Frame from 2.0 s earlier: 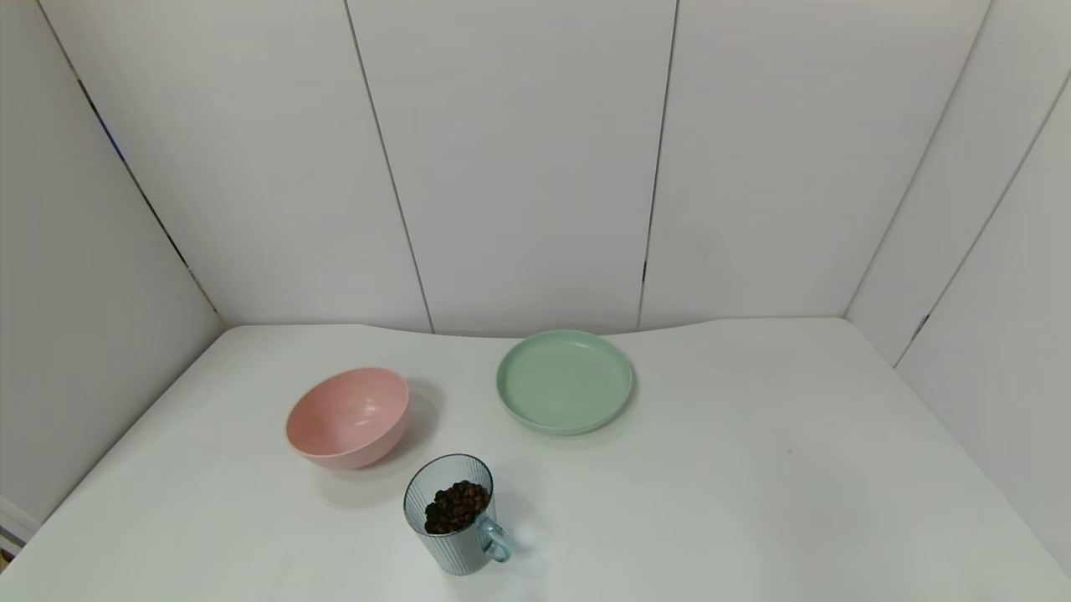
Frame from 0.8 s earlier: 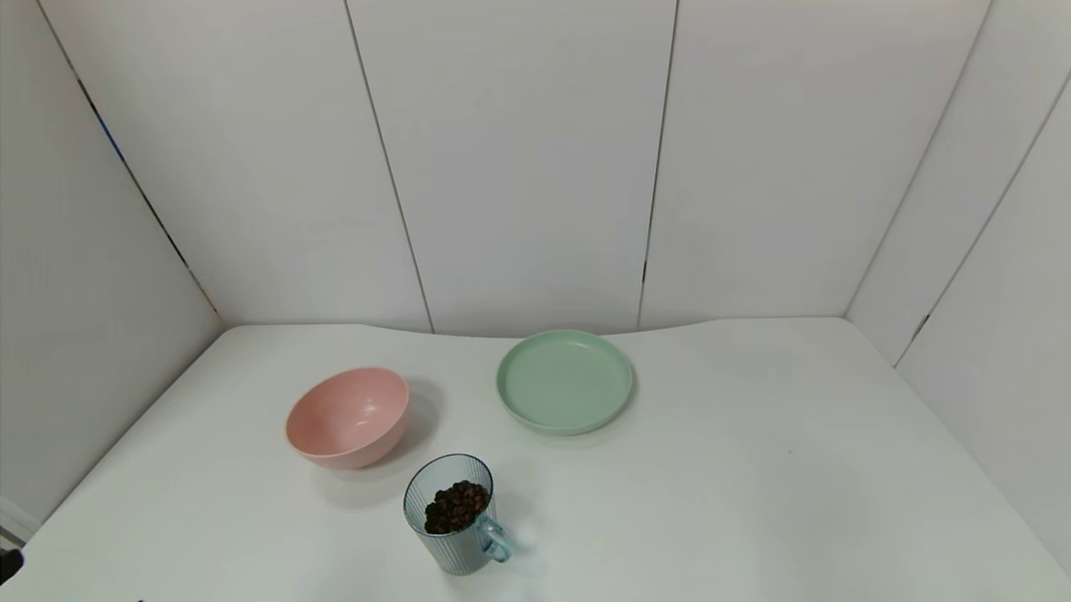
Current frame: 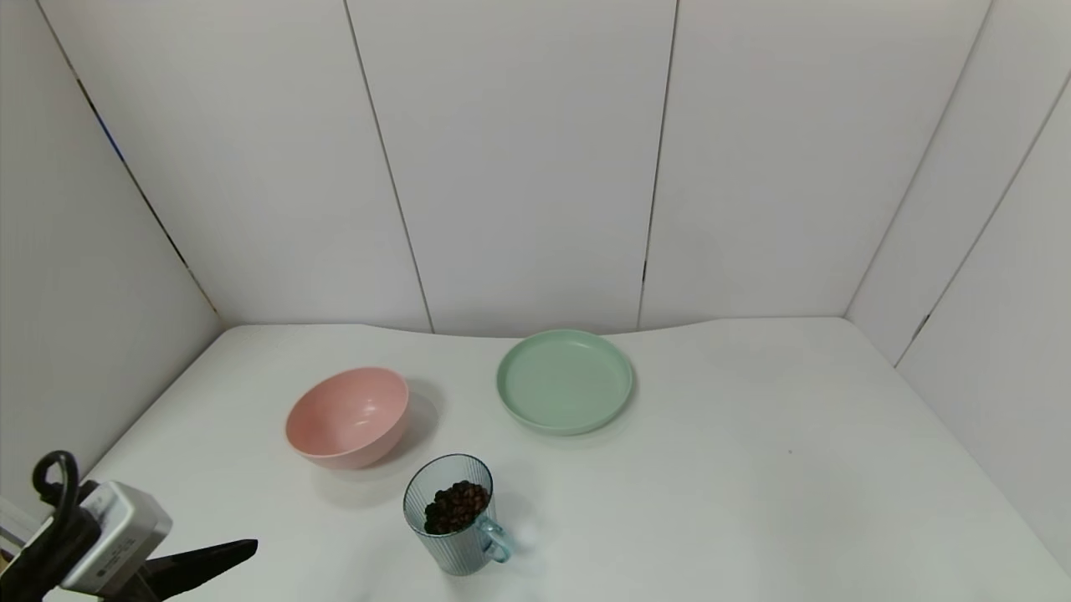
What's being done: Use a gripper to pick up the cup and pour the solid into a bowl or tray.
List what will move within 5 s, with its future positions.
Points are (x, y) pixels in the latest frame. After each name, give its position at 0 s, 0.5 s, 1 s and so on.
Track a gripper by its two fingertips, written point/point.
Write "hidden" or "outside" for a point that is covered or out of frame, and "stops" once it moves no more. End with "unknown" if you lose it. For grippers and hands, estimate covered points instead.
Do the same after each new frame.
robot's left gripper: (248, 545)/outside (314, 560)/outside (356, 547)/outside (378, 545)/outside (396, 516)/(457, 569) (410, 510)/(471, 560) (419, 502)/(479, 549) (425, 483)/(487, 527) (430, 479)/(492, 521) (431, 478)/(493, 519) (437, 481)/(484, 513)

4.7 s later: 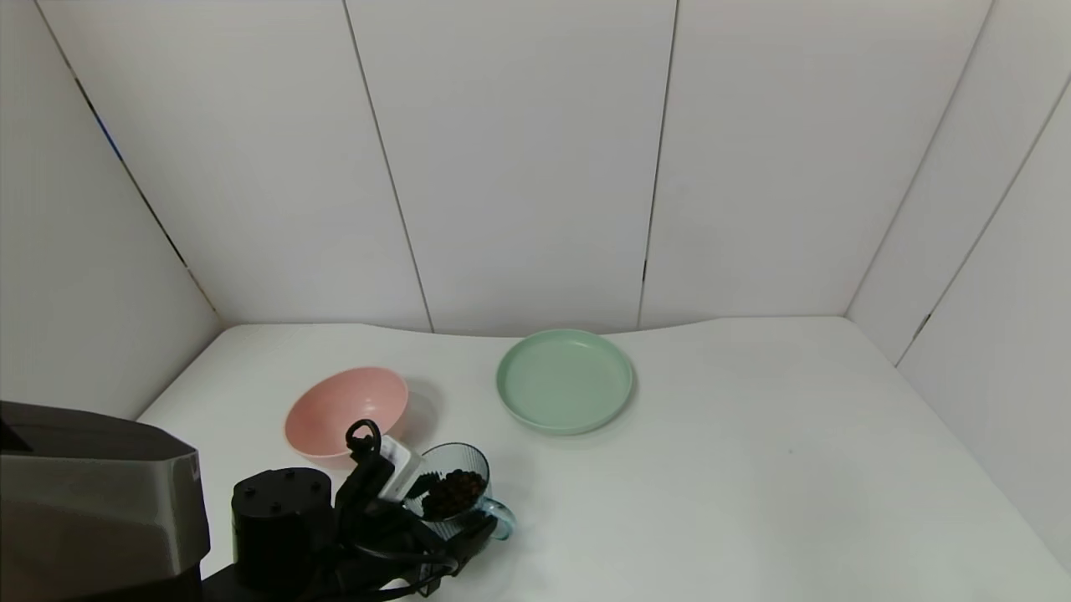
blue ribbed transparent cup: (453, 502) (452, 496) (450, 491) (443, 475) (430, 422) (418, 332) (426, 314) (439, 313) (452, 314) (462, 326) (471, 339)
brown coffee beans: (453, 498) (452, 494) (450, 489) (443, 474) (430, 426) (419, 347) (425, 330) (436, 329) (446, 329) (453, 340) (461, 352)
robot's left gripper: (432, 479)/(490, 517) (437, 479)/(485, 511) (436, 475)/(484, 506) (426, 454)/(476, 483) (411, 432)/(463, 458) (400, 323)/(456, 344) (387, 259)/(440, 285) (411, 267)/(454, 297) (428, 297)/(463, 329) (445, 304)/(476, 341) (455, 315)/(480, 355)

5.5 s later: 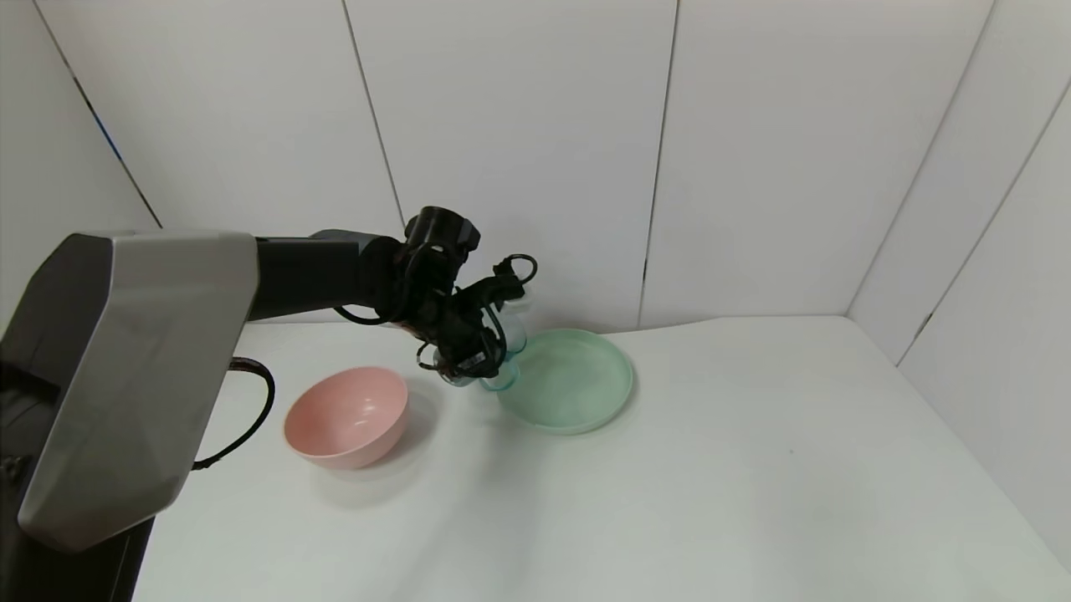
blue ribbed transparent cup: (480, 346) (485, 349) (482, 347) (482, 346) (489, 350) (495, 353) stops
brown coffee beans: (469, 358) (473, 360) (470, 357) (472, 356) (481, 360) (494, 364) (509, 368) (523, 379) (537, 390) (543, 395) (544, 396)

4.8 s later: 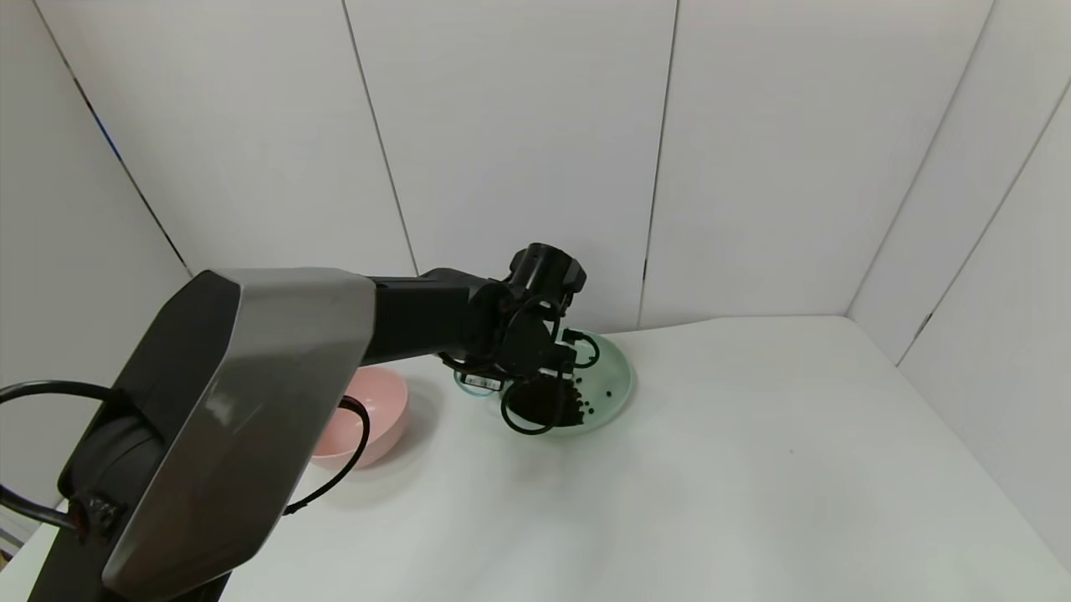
blue ribbed transparent cup: (502, 351) (502, 351) (504, 348) (504, 345) (501, 348) (497, 351) (497, 339) (496, 323) (497, 308) (504, 340) (531, 401)
robot's left gripper: (483, 311)/(470, 361) (483, 310)/(470, 360) (485, 307)/(472, 357) (486, 297)/(477, 347) (483, 301)/(486, 351) (482, 320)/(500, 367) (475, 318)/(514, 352) (468, 305)/(517, 326) (466, 292)/(519, 308) (477, 327)/(528, 347) (507, 383)/(555, 411)

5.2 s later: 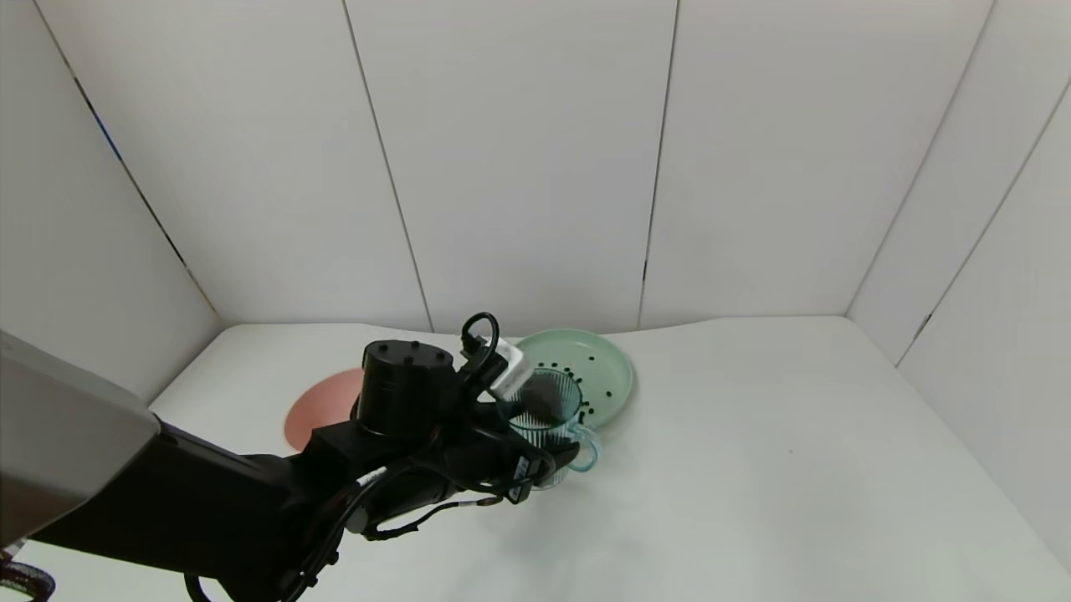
blue ribbed transparent cup: (544, 428) (547, 472) (523, 478) (497, 481) (495, 486) stops
robot's left gripper: (520, 407)/(567, 440) (531, 447)/(574, 491) (504, 472)/(543, 521) (484, 459)/(524, 502) (484, 464)/(524, 507) (481, 462)/(528, 512) (474, 461)/(526, 515) (435, 466)/(495, 519) (346, 420)/(424, 462) (256, 408)/(355, 443) (133, 431)/(254, 470)

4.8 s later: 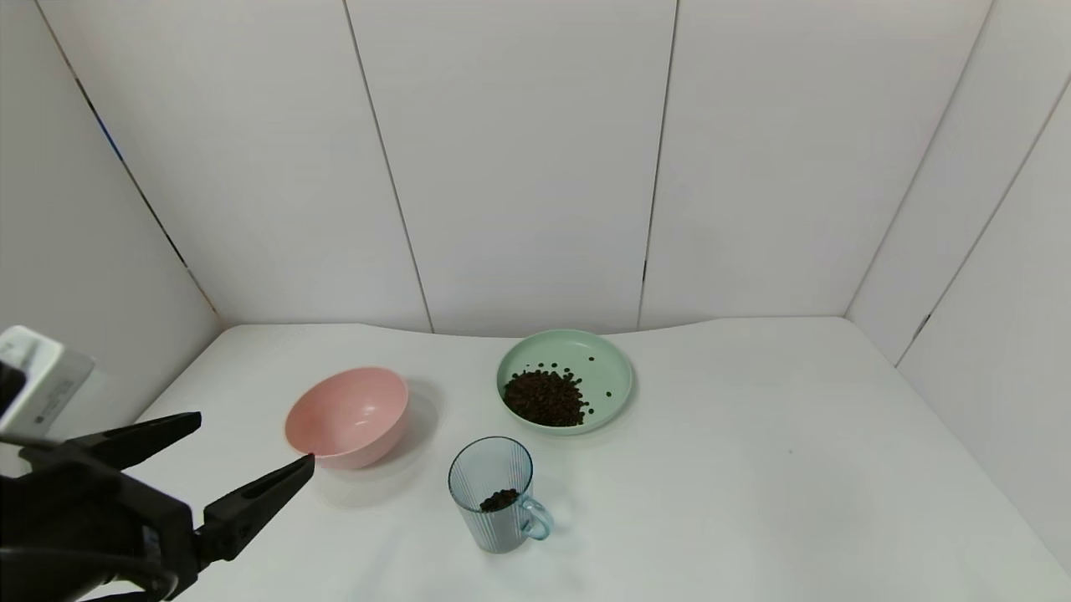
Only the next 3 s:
robot's left gripper: (194, 415)/(305, 451) (13, 470)/(152, 506) outside outside outside outside outside

